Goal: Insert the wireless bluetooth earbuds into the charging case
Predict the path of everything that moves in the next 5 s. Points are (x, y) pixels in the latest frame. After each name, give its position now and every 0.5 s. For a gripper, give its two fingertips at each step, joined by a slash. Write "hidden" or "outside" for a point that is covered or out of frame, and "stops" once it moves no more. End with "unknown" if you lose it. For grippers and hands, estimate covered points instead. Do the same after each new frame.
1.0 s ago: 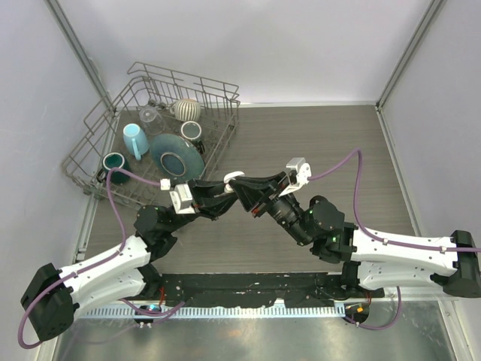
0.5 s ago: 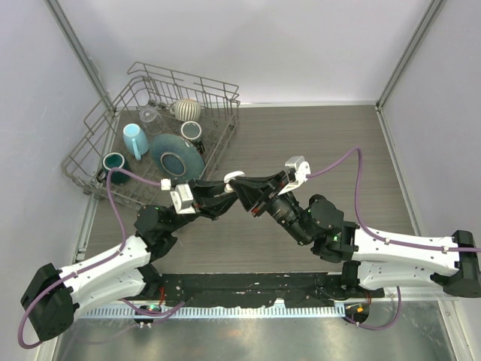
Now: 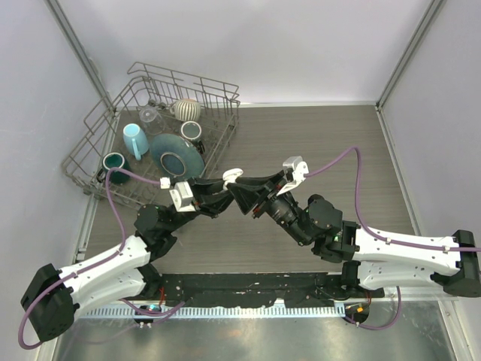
white earbud charging case: (232, 178) (229, 179) (230, 179) (232, 182) (232, 185) (231, 187) (236, 188) (239, 190) (242, 190) (245, 192) (250, 202)
robot's left gripper: (239, 179)/(243, 186) (236, 178)/(240, 186) (236, 179)/(240, 186) (239, 183)/(242, 190) (238, 185)/(241, 193) (238, 188)/(241, 195) (242, 189)/(244, 197) (245, 189)/(247, 197) (245, 189)/(248, 196) (252, 175)/(256, 181) (252, 203)/(257, 205)
robot's right gripper: (229, 182)/(238, 176) (236, 176)/(247, 170) (248, 173)/(267, 165) (261, 157)/(287, 156) (254, 144)/(279, 148) (244, 144)/(268, 146) (231, 162)/(254, 161) (232, 173)/(254, 171) (238, 183)/(259, 180) (269, 177)/(294, 182) (305, 173)/(327, 187)

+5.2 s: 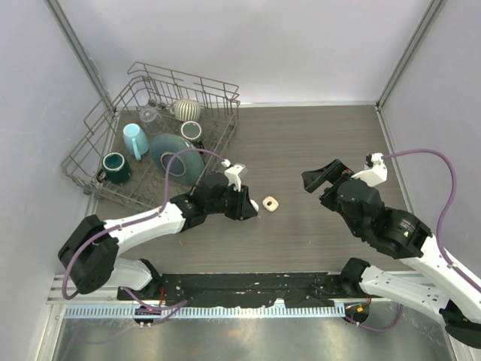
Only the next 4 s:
white earbud charging case: (252, 206) (257, 213) (263, 220) (265, 222) stops
robot's left gripper: (251, 211)/(256, 212) (256, 230)/(261, 231) (263, 227)/(268, 228) (263, 222)/(271, 224) (259, 219)/(270, 223) (252, 199)/(274, 209) (225, 167)/(251, 176) (200, 156)/(230, 161) (154, 142)/(183, 136)
robot's right gripper: (304, 174)/(325, 189) (301, 177)/(323, 192) (301, 179)/(323, 193) (303, 179)/(325, 193) (303, 179)/(325, 193) (304, 180)/(327, 194) (311, 175)/(338, 186) (350, 156)/(373, 173) (344, 150)/(367, 163)

